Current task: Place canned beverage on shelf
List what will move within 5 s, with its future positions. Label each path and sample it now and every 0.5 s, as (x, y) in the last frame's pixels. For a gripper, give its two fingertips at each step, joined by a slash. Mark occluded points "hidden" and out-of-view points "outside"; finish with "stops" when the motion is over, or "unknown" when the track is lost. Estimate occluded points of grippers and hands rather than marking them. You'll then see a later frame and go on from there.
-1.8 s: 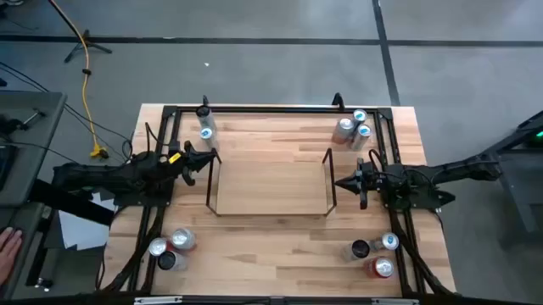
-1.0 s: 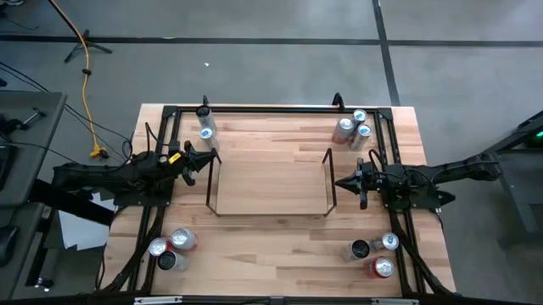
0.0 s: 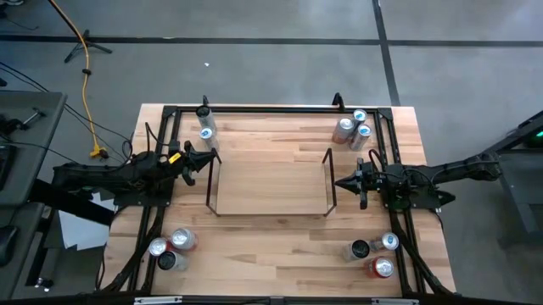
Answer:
robot's right gripper: (335, 183)/(335, 183) (335, 182)/(335, 182) (335, 181)/(335, 181) (347, 167)/(347, 167) (371, 130)/(371, 129) (345, 116)/(357, 108) (356, 113)/(379, 112) (359, 121)/(379, 112) (354, 134)/(373, 127) (354, 134)/(373, 126) (353, 138)/(371, 130)

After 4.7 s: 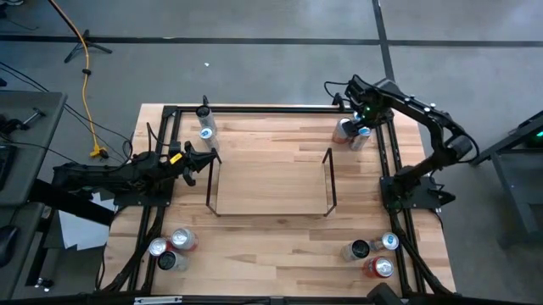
slim blue and silver can: (360, 138) (362, 138) (365, 138) (353, 127) (329, 111) (307, 138) (296, 161) (303, 167) (309, 172) stops
robot's right gripper: (353, 136)/(372, 128) (354, 138)/(370, 131) (363, 138)/(374, 133) (359, 129)/(369, 123) (335, 112)/(344, 105) (311, 143)/(319, 133) (298, 165)/(305, 155) (304, 170)/(311, 160) (309, 175)/(316, 165) (308, 178)/(318, 163) (311, 181)/(315, 163)

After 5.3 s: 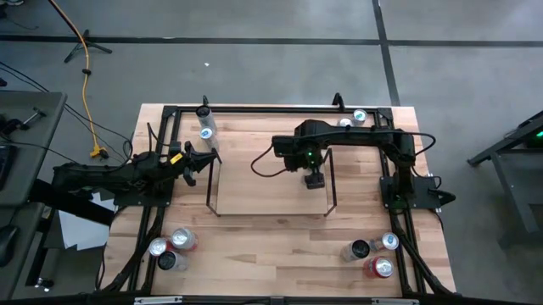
slim blue and silver can: (311, 173) (310, 174) (310, 174) (311, 172) (313, 168) (314, 163) stops
robot's right gripper: (314, 181)/(312, 163) (316, 179)/(310, 161) (315, 176)/(311, 164) (314, 175)/(312, 162) (310, 173)/(317, 163) (309, 169)/(318, 160) (314, 162)/(323, 154) (312, 165)/(322, 157) stops

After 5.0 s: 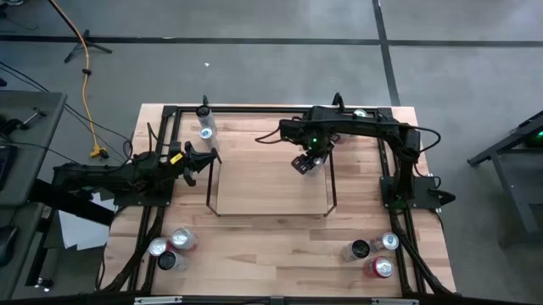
robot's left gripper: (216, 156)/(216, 156) (216, 156)/(216, 156) (216, 156)/(216, 156) (216, 156)/(216, 156) (216, 156)/(216, 156) (216, 156)/(216, 156) (216, 156)/(216, 156) (216, 156)/(216, 156) (216, 156)/(216, 156) (215, 155)/(215, 155) (204, 129)/(204, 129)
robot's right gripper: (311, 166)/(320, 158) (311, 166)/(321, 157) (311, 166)/(321, 157) (312, 167)/(322, 157) (311, 169)/(325, 155) (311, 169)/(326, 154) (308, 166)/(323, 151) (302, 148)/(317, 132) (297, 132)/(309, 112) (313, 129)/(326, 109) (319, 131)/(334, 118)

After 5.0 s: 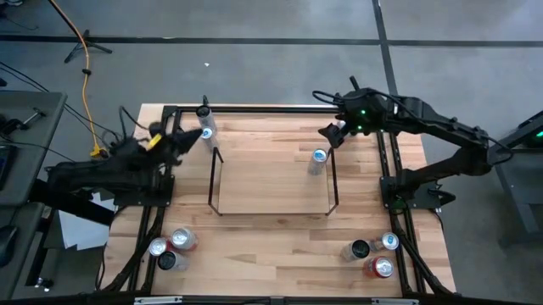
slim blue and silver can: (210, 141) (210, 141) (210, 141) (210, 141) (210, 141) (210, 141) (213, 136) (228, 129) (253, 119) (263, 141) (274, 163)
robot's left gripper: (204, 129)/(204, 129) (198, 97)/(207, 102) (192, 115)/(209, 117) (194, 129)/(211, 131) (197, 135)/(214, 133) (200, 135)/(213, 133) (203, 135)/(212, 134) (208, 99)/(217, 99) (247, 111)/(254, 117) (275, 149)/(279, 159) (280, 172)/(282, 182)
robot's right gripper: (319, 131)/(334, 118) (316, 129)/(330, 114) (316, 129)/(329, 113) (316, 129)/(329, 113) (313, 128)/(326, 112) (312, 128)/(325, 112) (312, 127)/(325, 112) (309, 124)/(322, 109) (310, 119)/(325, 104) (313, 113)/(329, 100) (314, 113)/(330, 101)

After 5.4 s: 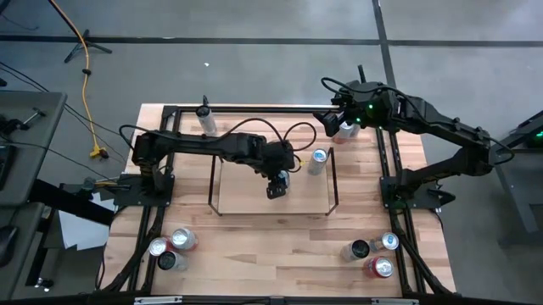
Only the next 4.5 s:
slim blue and silver can: (283, 180) (284, 181) (284, 182) (284, 183) (284, 183) (284, 183) (292, 182) (303, 180) (312, 178) (313, 177)
robot's left gripper: (282, 171)/(285, 183) (285, 170)/(287, 183) (287, 166)/(290, 182) (274, 139)/(280, 155) (258, 156)/(259, 160) (272, 185)/(272, 185) (282, 184)/(282, 184) (294, 183)/(294, 183) (304, 182)/(304, 182) (303, 183)/(303, 183)

